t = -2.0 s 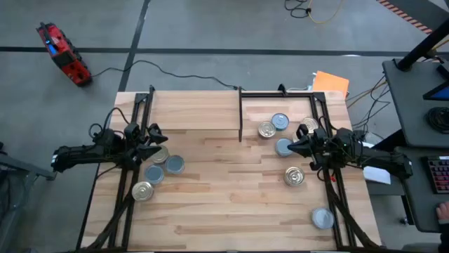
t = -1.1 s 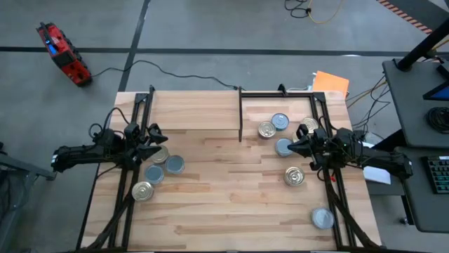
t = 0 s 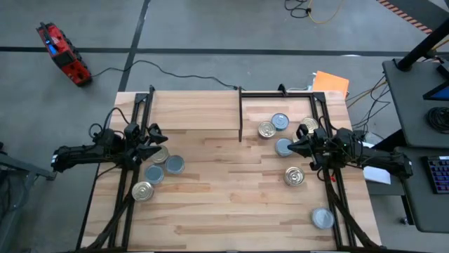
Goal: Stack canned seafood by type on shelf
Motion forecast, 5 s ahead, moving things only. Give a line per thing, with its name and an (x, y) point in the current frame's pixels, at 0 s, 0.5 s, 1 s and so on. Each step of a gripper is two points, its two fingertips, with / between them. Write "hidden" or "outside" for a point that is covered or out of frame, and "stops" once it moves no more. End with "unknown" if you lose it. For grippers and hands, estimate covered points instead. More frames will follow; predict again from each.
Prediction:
robot's left gripper: (168, 140)/(162, 148) (168, 140)/(162, 148) (168, 140)/(162, 148) (165, 129)/(159, 135) (159, 117)/(154, 122) (171, 124)/(174, 129) (178, 125)/(183, 131) (186, 133)/(191, 139) (194, 128)/(197, 132) (192, 114)/(192, 114) (187, 109)/(189, 111)
robot's right gripper: (284, 149)/(284, 149) (284, 149)/(284, 149) (288, 143)/(288, 143) (288, 119)/(288, 119) (281, 120)/(281, 120) (278, 120)/(278, 119) (271, 120)/(271, 120) (270, 120)/(270, 120) (285, 131)/(286, 131) (284, 148)/(284, 148) (283, 147)/(283, 147)

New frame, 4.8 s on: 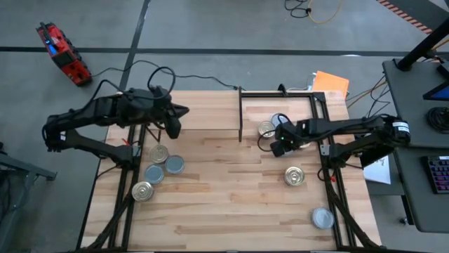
blue-lidded can: (284, 148) hidden hidden hidden hidden (266, 155) (266, 155) (269, 155) (274, 156) (275, 158) (273, 160)
robot's left gripper: (188, 109)/(189, 110) (186, 108)/(190, 113) (186, 108)/(190, 113) (188, 114)/(191, 119) (189, 121)/(192, 127) stops
robot's right gripper: (284, 147)/(284, 146) (281, 149)/(281, 149) (261, 158)/(261, 158) (270, 151)/(270, 151) (270, 160)/(270, 160) (274, 161)/(274, 161) (272, 159)/(272, 159) (277, 163)/(277, 163) (277, 163)/(277, 163) (279, 163)/(279, 163) (281, 175)/(281, 175)

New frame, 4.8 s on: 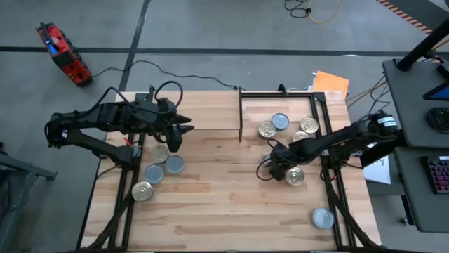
blue-lidded can: (272, 161) (275, 159) (277, 157) (279, 151) hidden hidden (217, 101) (218, 104) (222, 105) stops
robot's left gripper: (191, 121)/(194, 127) (191, 121)/(194, 127) (191, 121)/(194, 127) (191, 121)/(194, 127) (191, 121)/(194, 127) (191, 119)/(194, 125) (175, 89)/(178, 95) (176, 90)/(179, 96) (179, 92)/(183, 97) (182, 93)/(186, 99) (183, 93)/(186, 99)
robot's right gripper: (280, 166)/(280, 166) (279, 165)/(279, 165) (277, 158)/(278, 148) (283, 159)/(280, 147) (280, 158)/(279, 153) (246, 130)/(247, 128) (217, 98)/(220, 99) (218, 101)/(222, 101) (220, 102)/(224, 101) (222, 103)/(228, 101) (224, 102)/(229, 101)

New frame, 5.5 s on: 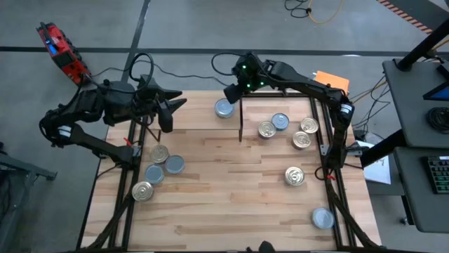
blue-lidded can: (224, 108) (224, 108) (224, 106) (226, 101) stops
gold-lidded can: (294, 176) (294, 176) (294, 176) (294, 176) (294, 176) (294, 176) (294, 176) (294, 176) (294, 176) (294, 176) (275, 178)
robot's left gripper: (183, 93)/(186, 99) (179, 86)/(183, 92) (178, 85)/(182, 91) (178, 85)/(182, 92) (178, 88)/(182, 94) (177, 106)/(180, 112) (178, 122)/(180, 128) (192, 134)/(195, 140) (206, 136)/(210, 142) (208, 134)/(211, 141) (198, 142)/(200, 147)
robot's right gripper: (227, 95)/(232, 92) (225, 108)/(225, 108) (226, 107)/(226, 107) (228, 101)/(228, 101) (229, 95)/(229, 95) (247, 116)/(247, 116) (260, 140)/(260, 140) (278, 143)/(278, 143) (298, 167)/(298, 167) (295, 175)/(295, 175) (274, 180)/(274, 180)

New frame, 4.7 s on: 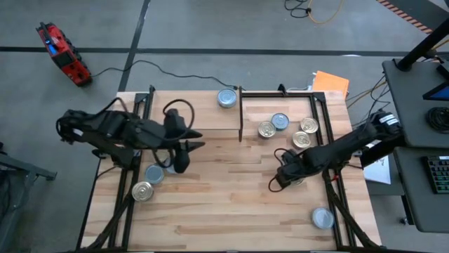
gold-lidded can: (294, 176) (262, 179) (256, 181) (253, 181) (245, 184) (239, 186) stops
robot's left gripper: (202, 136)/(204, 143) (198, 147)/(200, 151) (213, 171)/(214, 175) (219, 170)/(220, 173) (227, 175)/(228, 177) (230, 185)/(231, 187) (234, 185)/(234, 188) (233, 186)/(233, 186) (233, 188)/(233, 188) stops
robot's right gripper: (291, 175)/(291, 175) (258, 176)/(258, 176) (268, 168)/(268, 168) (267, 176)/(267, 176) (253, 177)/(253, 177) (255, 180)/(255, 180) (251, 181)/(251, 181) (251, 181)/(251, 181) (251, 182)/(252, 181) (247, 184)/(254, 181) (245, 185)/(253, 181)

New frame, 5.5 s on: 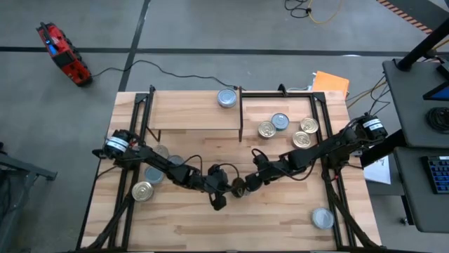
gold-lidded can: (241, 187) (241, 187) (241, 187) (241, 188) (245, 183) (246, 163) (242, 157) (238, 155) (234, 156) (231, 156) (230, 149)
robot's left gripper: (231, 190)/(231, 190) (232, 190)/(232, 190) (232, 189)/(232, 189) (233, 189)/(233, 189) (230, 187)/(230, 187) (226, 172)/(226, 172) (221, 151)/(221, 152) (222, 150)/(221, 160) (224, 148)/(224, 164) (228, 151)/(228, 160) (221, 136)/(224, 143)
robot's right gripper: (245, 185)/(253, 181) (243, 185)/(253, 182) (240, 186)/(250, 183) (238, 188)/(246, 185) (243, 185)/(248, 183) (245, 164)/(249, 161) (242, 157)/(243, 152) (238, 158)/(239, 149) (234, 161)/(235, 152) (232, 163)/(233, 154) (234, 158)/(238, 143)

